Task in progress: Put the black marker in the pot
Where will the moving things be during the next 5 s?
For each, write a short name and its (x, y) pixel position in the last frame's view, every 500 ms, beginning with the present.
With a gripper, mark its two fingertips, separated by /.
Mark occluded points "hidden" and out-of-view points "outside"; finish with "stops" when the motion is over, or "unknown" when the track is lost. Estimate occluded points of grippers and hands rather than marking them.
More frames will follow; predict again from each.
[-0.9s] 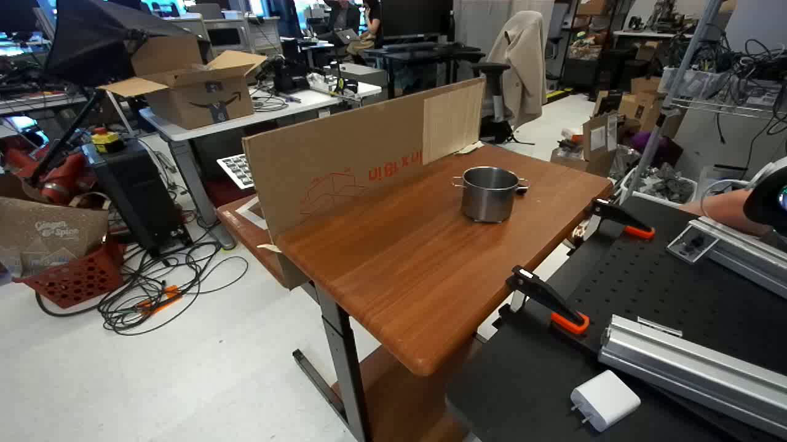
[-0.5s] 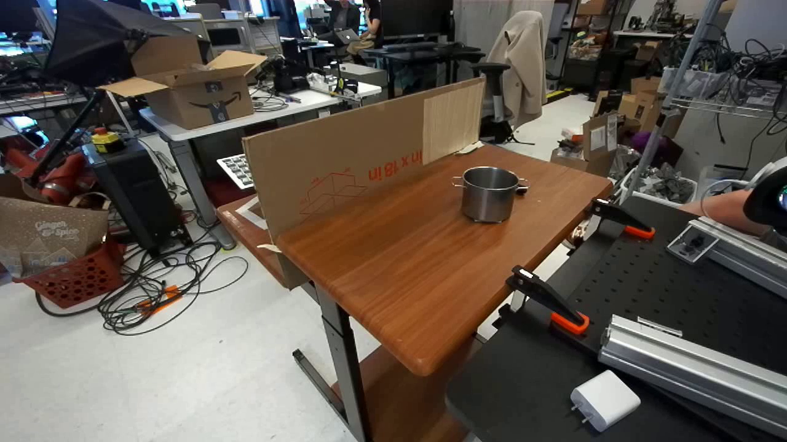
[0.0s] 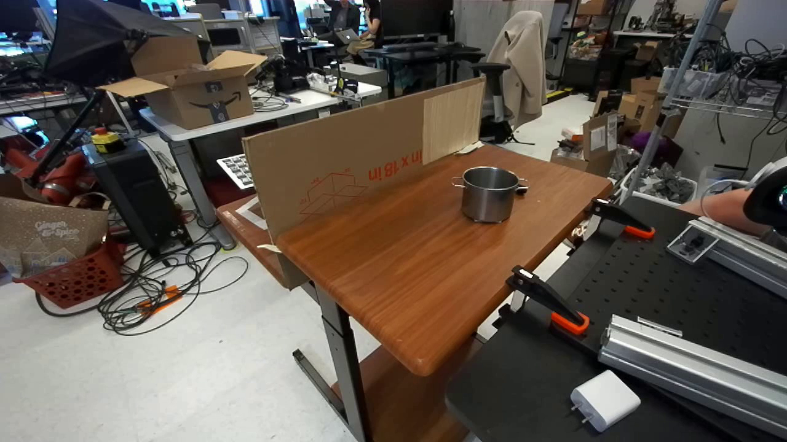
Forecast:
gripper: outside (584, 25)/(544, 38) (574, 66)/(537, 75) (554, 112)/(518, 116) (549, 141)/(515, 146) (543, 158)/(510, 165) (538, 173)/(506, 181) (529, 176)/(501, 184) (518, 182)/(507, 186) (516, 184)/(510, 186) (513, 177)/(507, 179)

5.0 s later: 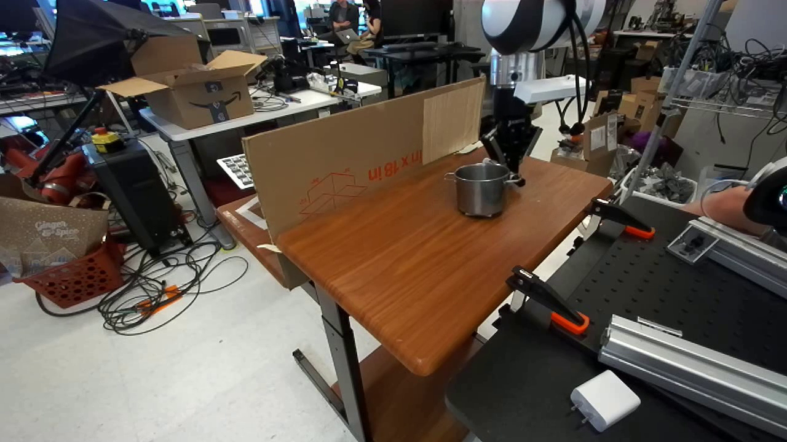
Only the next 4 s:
black marker: (504, 172) (503, 149) (508, 133) (516, 137) (519, 147) (509, 164) (504, 172) (495, 184) (494, 186)
gripper: (513, 177)/(507, 179) (511, 154)/(505, 156) (518, 136)/(512, 138) (532, 134)/(526, 136) (533, 150)/(527, 152) (523, 167)/(517, 169) (517, 174)/(511, 176) (521, 167)/(502, 176) (521, 159)/(495, 172)

